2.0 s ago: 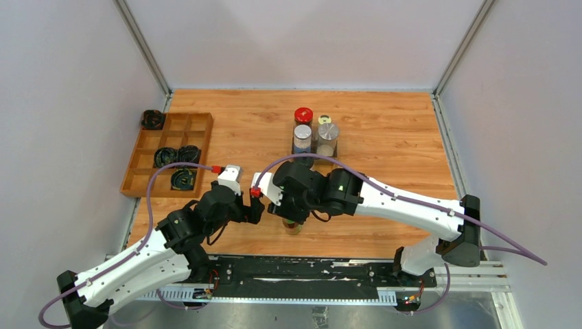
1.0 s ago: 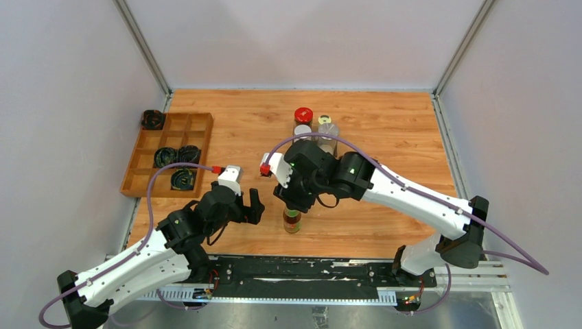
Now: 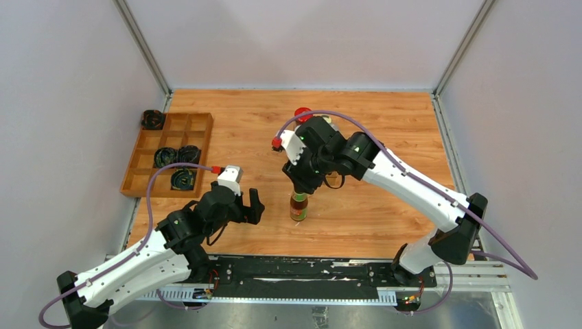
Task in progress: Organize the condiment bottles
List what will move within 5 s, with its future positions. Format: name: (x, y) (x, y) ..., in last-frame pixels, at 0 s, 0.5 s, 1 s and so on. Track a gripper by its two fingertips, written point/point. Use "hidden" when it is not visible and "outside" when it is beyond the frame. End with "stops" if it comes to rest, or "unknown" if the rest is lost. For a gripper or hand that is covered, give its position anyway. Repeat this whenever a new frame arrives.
yellow-capped sauce bottle: (299, 203) (301, 198) (303, 193) (305, 186) (312, 183) (316, 178) (325, 175) (329, 172) (331, 170) (330, 168) (329, 165)
robot's right gripper: (296, 189)/(301, 180) (300, 183)/(305, 174) (301, 176)/(307, 168) (304, 170)/(310, 162) (311, 166)/(317, 158) (316, 162)/(323, 154) (323, 160)/(330, 152) (328, 157)/(335, 149) (329, 156)/(336, 148) (329, 152)/(336, 145) (327, 151)/(335, 144)

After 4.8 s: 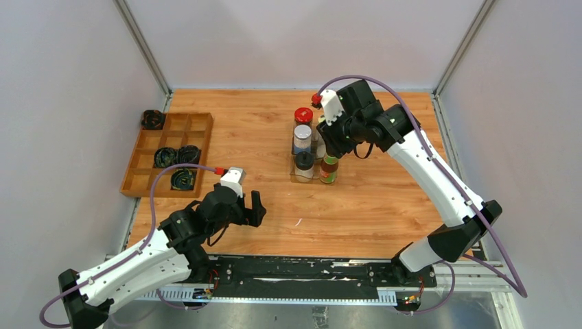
yellow-capped sauce bottle: (329, 165) (328, 165) (327, 163) (327, 160) (327, 155) (328, 154) (329, 151) (329, 149) (330, 150) stops
robot's right gripper: (328, 151)/(336, 143) (327, 150)/(334, 143) (327, 148)/(334, 141) (327, 145)/(335, 139) (327, 138)/(335, 132) stops

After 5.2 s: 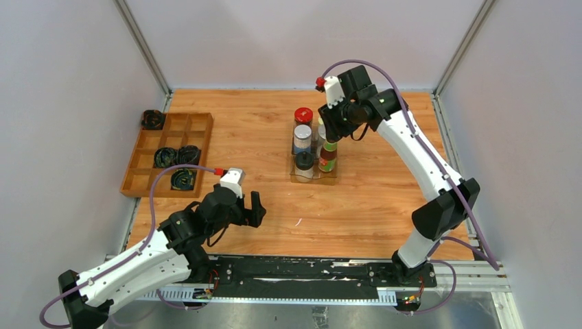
robot's right gripper: (328, 137)/(336, 131) (326, 138)/(334, 132) (326, 139)/(333, 134) (325, 141)/(333, 136) (325, 143)/(333, 138) (325, 145)/(332, 140) stops

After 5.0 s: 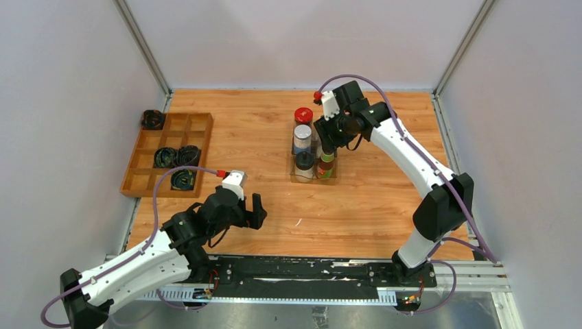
yellow-capped sauce bottle: (326, 162) (326, 162) (326, 162) (326, 162) (326, 162) (326, 162) (326, 162) (334, 159) (344, 155) stops
blue-labelled shaker: (302, 141) (302, 141) (302, 141) (302, 141) (302, 141) (302, 141) (302, 141) (307, 142) (313, 144) stops
black-lidded shaker: (304, 166) (304, 166) (304, 166) (304, 166) (304, 166) (304, 166) (304, 166) (313, 167) (325, 167) stops
silver-lidded glass jar: (326, 141) (326, 141) (326, 141) (326, 141) (326, 141) (326, 141) (326, 141) (330, 138) (336, 135) stops
clear organizer tray: (315, 155) (315, 155) (315, 155) (315, 155) (315, 155) (315, 155) (315, 155) (319, 154) (325, 153) stops
robot's left gripper: (242, 206)/(266, 212) (242, 207)/(266, 212) (247, 207)/(267, 211) (262, 187)/(278, 191) (269, 179)/(282, 181) (274, 177)/(286, 179) (276, 176)/(288, 178) (276, 176)/(288, 178) (275, 168)/(290, 170) (269, 126)/(292, 123) (272, 132)/(290, 129)
robot's right gripper: (324, 149)/(335, 141) (336, 134)/(342, 130) (349, 169)/(355, 167) (342, 165)/(348, 164) (338, 168)/(341, 168) (336, 171)/(339, 171) (336, 172)/(337, 172) (343, 169)/(345, 169) (356, 162)/(358, 161) (360, 161)/(367, 160) (360, 162)/(367, 161)

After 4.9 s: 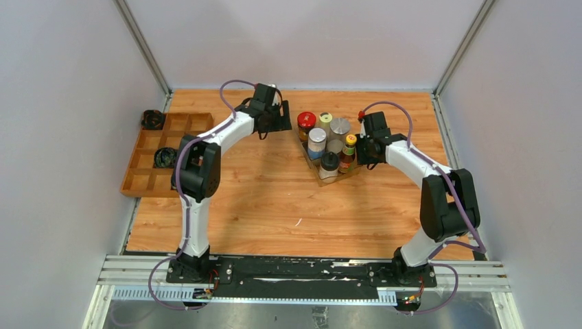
red-lidded jar: (306, 126) (306, 126) (306, 126) (306, 127) (305, 127) (301, 135) (295, 145) (293, 150) stops
blue-labelled shaker: (316, 144) (316, 144) (316, 144) (316, 144) (316, 144) (316, 150) (315, 158) stops
pale-yellow-lidded shaker: (325, 124) (325, 124) (325, 124) (324, 124) (324, 124) (318, 129) (309, 136) (306, 139) stops
silver-lidded glass jar: (338, 135) (338, 135) (338, 135) (338, 135) (338, 135) (334, 137) (330, 141) stops
clear organizer tray: (327, 153) (327, 153) (327, 153) (327, 153) (327, 153) (325, 156) (322, 161) stops
robot's left gripper: (272, 130)/(291, 127) (275, 132)/(292, 130) (280, 126)/(297, 123) (279, 129)/(296, 126) (278, 131)/(295, 128) (273, 139)/(290, 137) (266, 152)/(283, 149) (256, 167)/(274, 165) (255, 156)/(273, 154) (259, 149)/(277, 147) (261, 153)/(279, 151)
robot's right gripper: (360, 162)/(367, 161) (360, 162)/(366, 161) (360, 163)/(366, 162) (360, 163)/(365, 162) (359, 163)/(365, 163) (362, 160)/(368, 160) (362, 159)/(368, 159) (363, 157)/(369, 157) (368, 153)/(374, 154) (368, 167)/(374, 168) (363, 171)/(368, 172)

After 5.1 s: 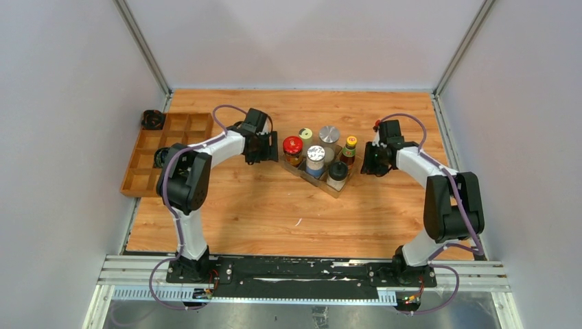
yellow-capped sauce bottle: (348, 154) (348, 152) (347, 151) (347, 150) (346, 150) (345, 148) (341, 145) (334, 142) (329, 139) stops
red-lidded jar: (293, 151) (293, 151) (294, 151) (293, 151) (293, 151) (292, 151) (288, 153) (284, 157) stops
black-lidded shaker: (337, 175) (338, 174) (338, 174) (338, 174) (338, 174) (337, 172) (335, 170) (332, 167) stops
pale-yellow-lidded shaker: (306, 140) (305, 139) (305, 138) (304, 138) (304, 138) (301, 139) (295, 140) (287, 143) (281, 146) stops
silver-lidded glass jar: (328, 144) (327, 143) (326, 142) (326, 141) (326, 141) (324, 140) (318, 139) (311, 139) (305, 139) stops
clear organizer tray: (320, 164) (320, 163) (320, 163) (320, 162) (319, 162) (318, 161) (314, 160) (309, 159) stops
robot's left gripper: (260, 161)/(277, 160) (260, 164)/(277, 162) (258, 161)/(275, 159) (257, 160)/(275, 158) (262, 158)/(279, 156) (263, 165)/(279, 163) (260, 166)/(277, 164) (257, 170)/(273, 168) (255, 173)/(272, 171) (253, 161)/(273, 159) (253, 161)/(273, 159)
robot's right gripper: (362, 172)/(367, 172) (360, 167)/(365, 168) (359, 160)/(364, 161) (359, 159)/(364, 160) (360, 158)/(365, 159) (358, 155)/(363, 156) (352, 150)/(357, 151) (342, 145)/(347, 146) (337, 147)/(342, 147) (341, 152)/(346, 153) (351, 152)/(357, 152)

